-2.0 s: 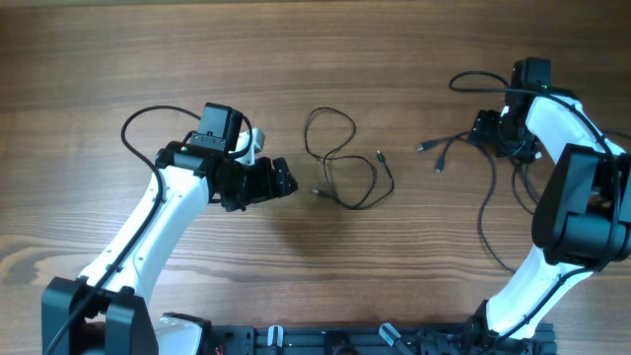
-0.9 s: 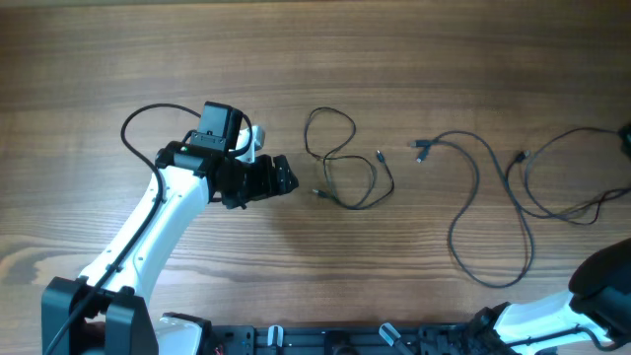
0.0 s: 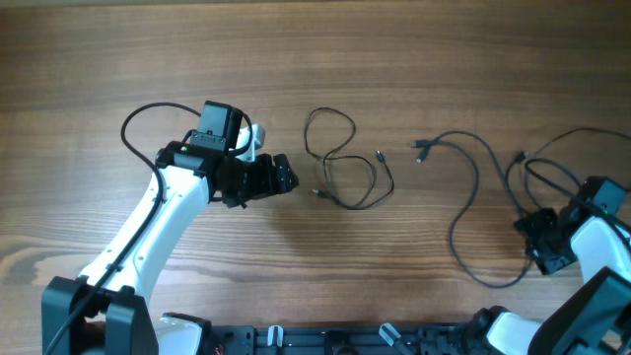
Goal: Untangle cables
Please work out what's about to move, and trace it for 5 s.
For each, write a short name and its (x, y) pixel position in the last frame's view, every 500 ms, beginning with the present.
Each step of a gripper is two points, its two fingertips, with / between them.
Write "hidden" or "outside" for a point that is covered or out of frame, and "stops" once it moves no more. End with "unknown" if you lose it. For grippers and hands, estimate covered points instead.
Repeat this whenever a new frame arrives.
thick black cable: (481, 203) (481, 197) (501, 148) (512, 158) (523, 169) (533, 177) stops
robot's right gripper: (522, 233)/(538, 260) (528, 229)/(531, 234) (580, 129)/(580, 129) (603, 133)/(616, 160) (472, 178)/(506, 191) (465, 153)/(497, 157) (477, 111)/(505, 127) (468, 108)/(498, 149) (478, 93)/(507, 132) (459, 108)/(480, 143) (461, 113)/(476, 138)

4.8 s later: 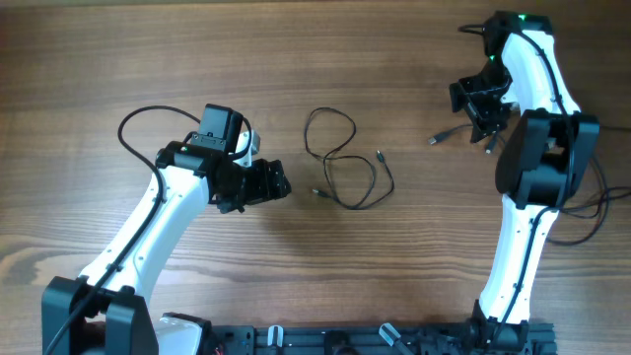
thick black cable: (534, 177) (535, 177) (540, 176) (556, 167) (564, 164) stops
robot's left gripper: (252, 199)/(289, 189) (252, 199)/(289, 189) (252, 199)/(289, 189) (252, 198)/(290, 189) (250, 200)/(287, 190) (234, 204)/(278, 189) (220, 202)/(262, 181) (219, 204)/(262, 184) (219, 206)/(261, 185) (220, 207)/(262, 186) (265, 192)/(301, 175)
robot's right gripper: (458, 113)/(474, 141) (463, 123)/(471, 137) (470, 143)/(471, 143) outside (523, 100)/(558, 131) (401, 151)/(448, 159) (324, 155)/(359, 162) (316, 152)/(329, 170) (330, 161)/(336, 169) (328, 177)/(328, 178) (320, 152)/(320, 152)

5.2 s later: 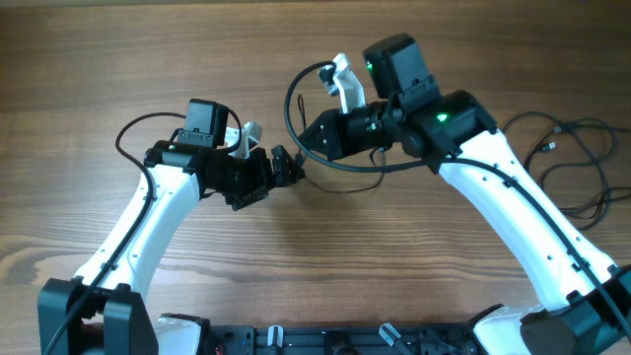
thin black cable: (341, 155) (375, 120) (445, 133) (542, 150) (532, 143) (548, 137) (548, 138) (566, 138) (595, 136) (584, 144) (569, 153)
robot's left gripper: (269, 193)/(303, 175) (281, 187)/(291, 182) (276, 190)/(289, 184) (273, 192)/(286, 186) stops
robot's right gripper: (301, 140)/(302, 140) (390, 70)/(390, 70) (510, 103)/(510, 103) outside (547, 110)/(569, 141) (463, 111)/(489, 125) (460, 131)/(475, 142) (478, 139)/(478, 139) (619, 107)/(620, 107) (593, 75)/outside (532, 83)/(572, 109)

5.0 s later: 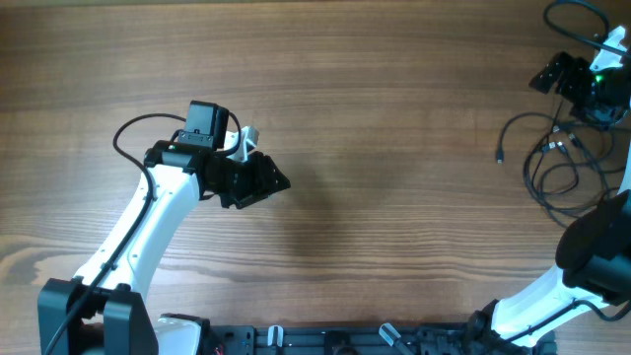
robot's left gripper: (271, 193)/(288, 185) (259, 194)/(287, 182) (175, 219)/(224, 201) (182, 207)/(234, 193) stops
robot's right gripper: (532, 83)/(572, 109) (484, 92)/(525, 114) (411, 123)/(459, 129) (444, 166)/(499, 171) (449, 181)/(503, 186) (441, 181)/(494, 187) (463, 182)/(521, 187) (455, 171)/(509, 165) (448, 178)/(499, 170) (439, 186)/(492, 178) (438, 186)/(492, 178)

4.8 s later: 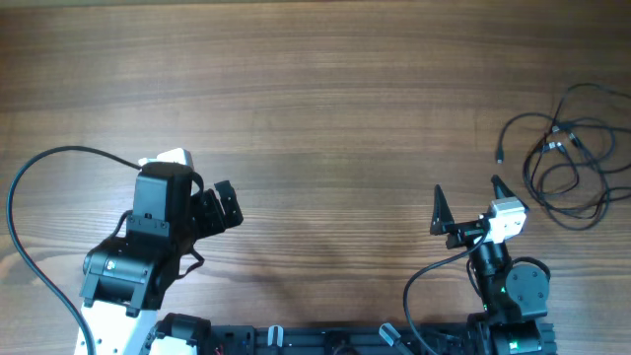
robot's left gripper: (180, 206)/(232, 192) (180, 206)/(232, 192) (180, 206)/(232, 192) (180, 206)/(232, 192) (177, 198)/(228, 183) (164, 189)/(209, 178) (160, 180)/(209, 178) (169, 186)/(221, 188) (189, 184)/(240, 196) stops

